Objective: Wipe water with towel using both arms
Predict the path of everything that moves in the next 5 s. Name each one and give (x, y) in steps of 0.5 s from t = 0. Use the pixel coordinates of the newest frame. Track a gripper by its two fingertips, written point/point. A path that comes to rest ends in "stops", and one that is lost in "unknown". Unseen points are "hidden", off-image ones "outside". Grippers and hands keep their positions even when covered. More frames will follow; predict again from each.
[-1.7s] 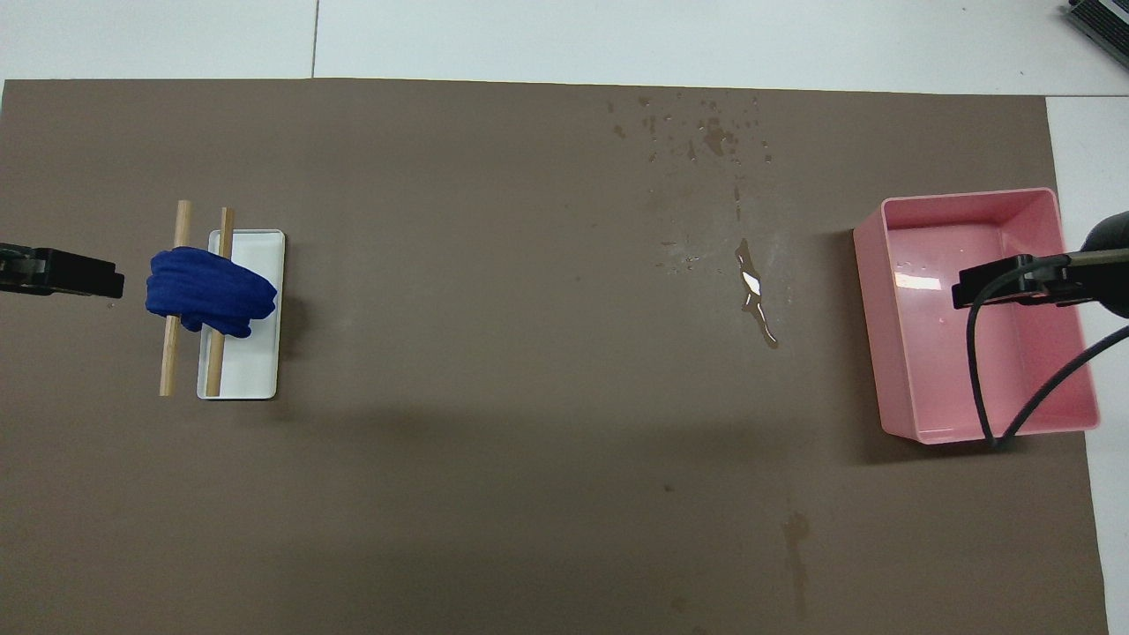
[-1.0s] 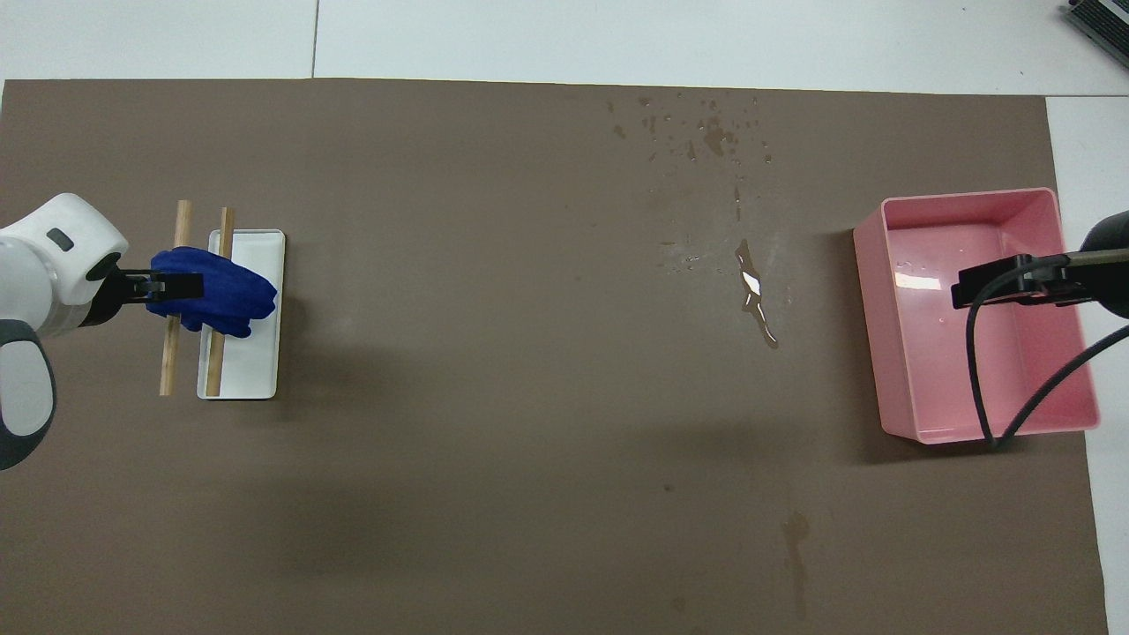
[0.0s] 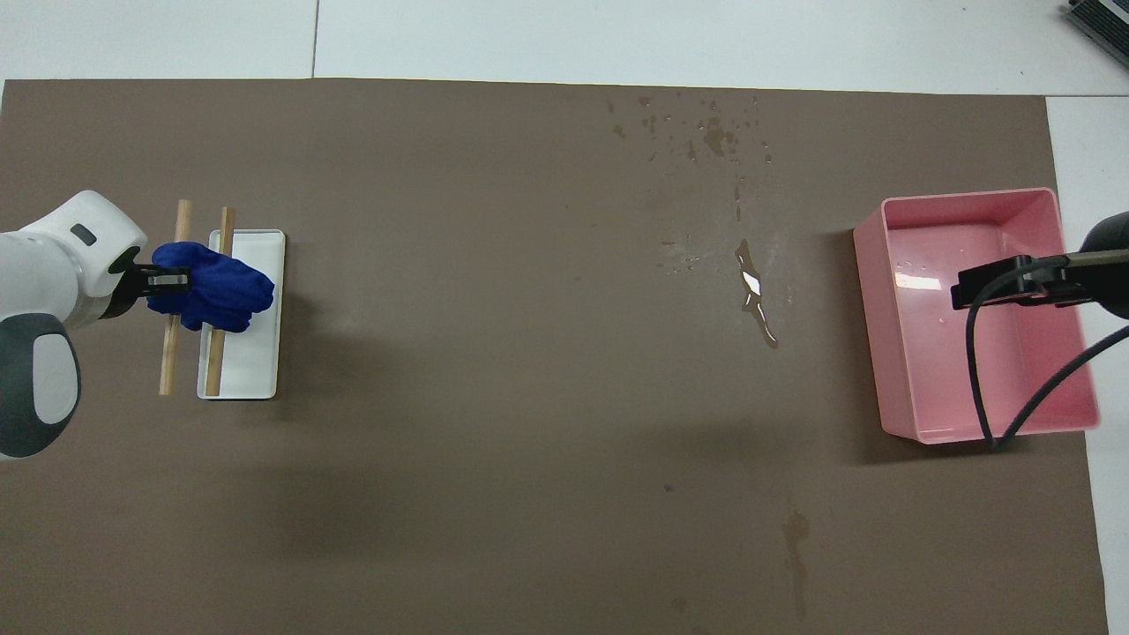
blue towel: (210, 286) (205, 280) (259, 259) (432, 258) (541, 297) (588, 314) (611, 303) (615, 304) (616, 304) (616, 316) (622, 336)
robot's left gripper: (182, 276)/(159, 277) (163, 269)/(147, 272) (222, 227)/(214, 239) (392, 231)/(393, 248) (514, 280)/(516, 298) (553, 293)/(556, 310) (597, 288)/(601, 305) (611, 289)/(615, 306) (608, 291)/(612, 308) (608, 291)/(612, 308) (601, 281)/(612, 326)
robot's right gripper: (1056, 296)/(959, 298) (1056, 296)/(959, 298) (1056, 296)/(959, 298) (1054, 304)/(958, 306) (920, 309)/(841, 279) (754, 285)/(720, 204) (637, 305)/(631, 215) (596, 318)/(594, 235) (587, 284)/(587, 270) (586, 280)/(586, 280) (608, 309)/(608, 309)

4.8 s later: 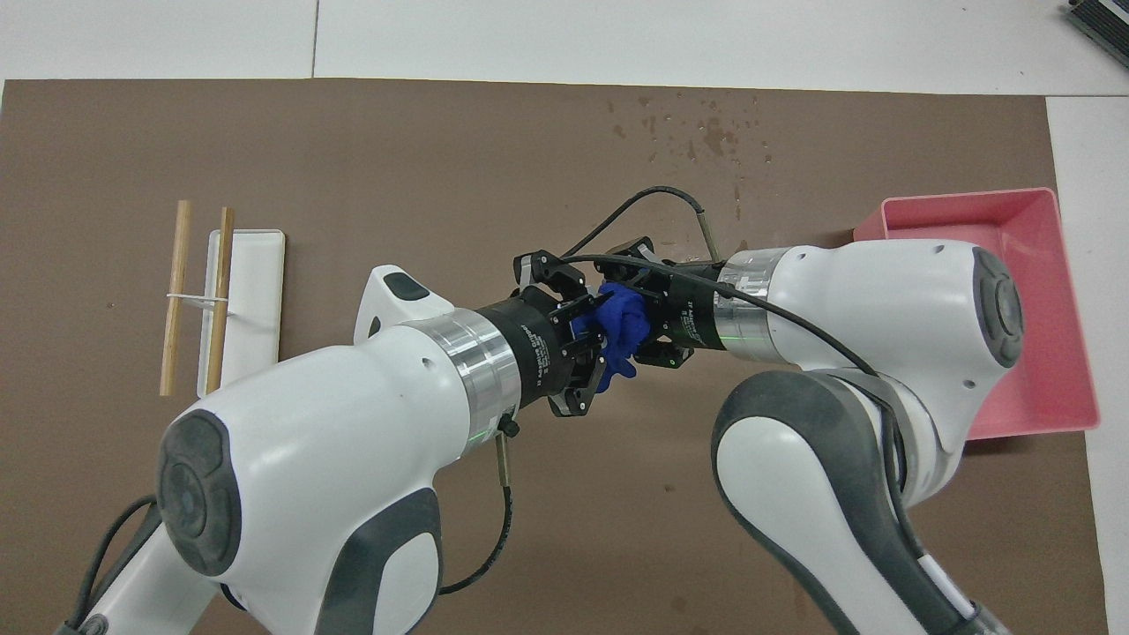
blue towel: (616, 328) (633, 347) (671, 344) (722, 325) (806, 278) (798, 272) (778, 276) (769, 284) (766, 273) (760, 242) (745, 235)
robot's left gripper: (606, 295)/(611, 313) (556, 243)/(567, 335) (390, 221)/(355, 297) (245, 261)/(162, 283) (148, 324)/(51, 318) (143, 320)/(45, 310) stops
robot's right gripper: (599, 302)/(599, 302) (630, 310)/(630, 310) (700, 303)/(700, 303) (781, 279)/(781, 279) (860, 220)/(860, 220) (832, 223)/(832, 223) (786, 249)/(786, 249) (764, 285)/(764, 285) (751, 260)/(751, 260) (738, 210)/(738, 210) (724, 214)/(724, 214)

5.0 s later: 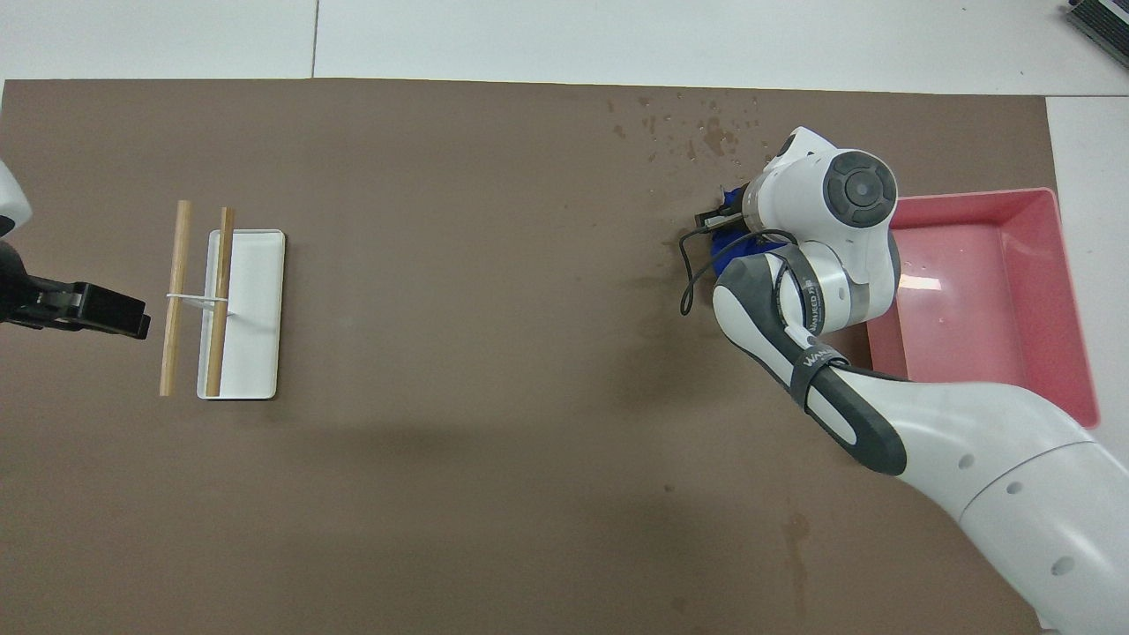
blue towel: (744, 235) (744, 254) (759, 295) (772, 351) (771, 359) (819, 355) (905, 388) (991, 392) (1011, 399) (1049, 378) (1078, 356)
robot's right gripper: (724, 215)/(724, 215) (730, 233)/(730, 233) (761, 285)/(761, 285) (754, 326)/(754, 326) (748, 334)/(748, 334) (805, 334)/(805, 334) (988, 354)/(988, 354) outside outside outside outside

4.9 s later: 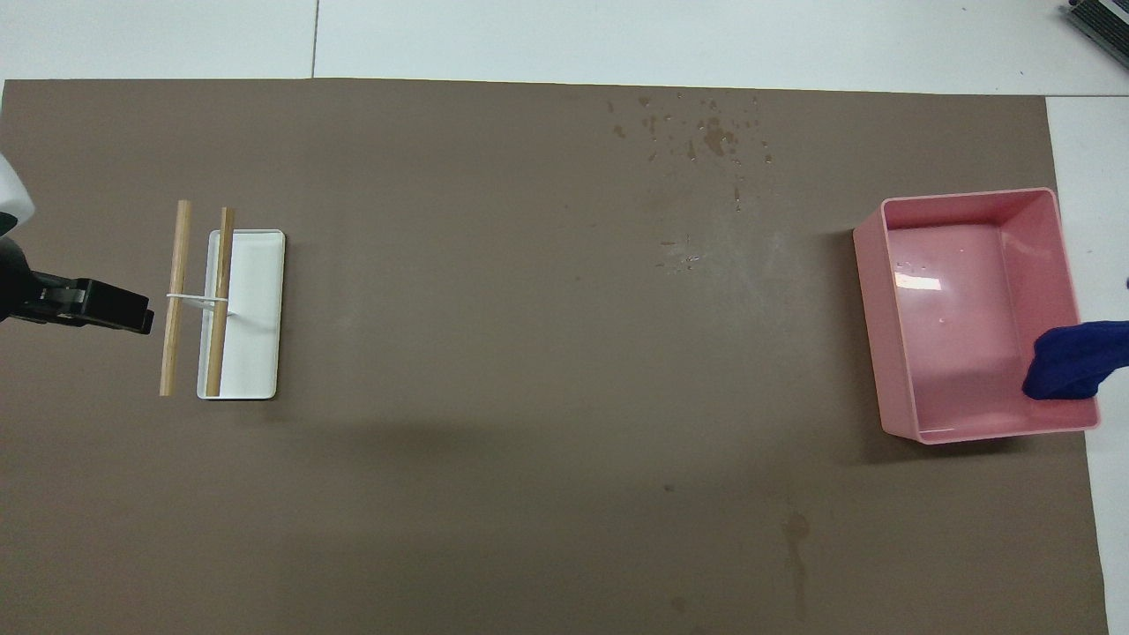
blue towel: (1083, 358) (1035, 341) (1012, 330) (961, 335) (949, 337) stops
robot's right gripper: outside outside outside outside/(1090, 294) outside/(1053, 310) (1040, 346)/(941, 364) (1007, 369)/(908, 381) (1004, 340)/(907, 351) (1001, 333)/(904, 344) (997, 330)/(899, 335) (1018, 311)/(923, 310)

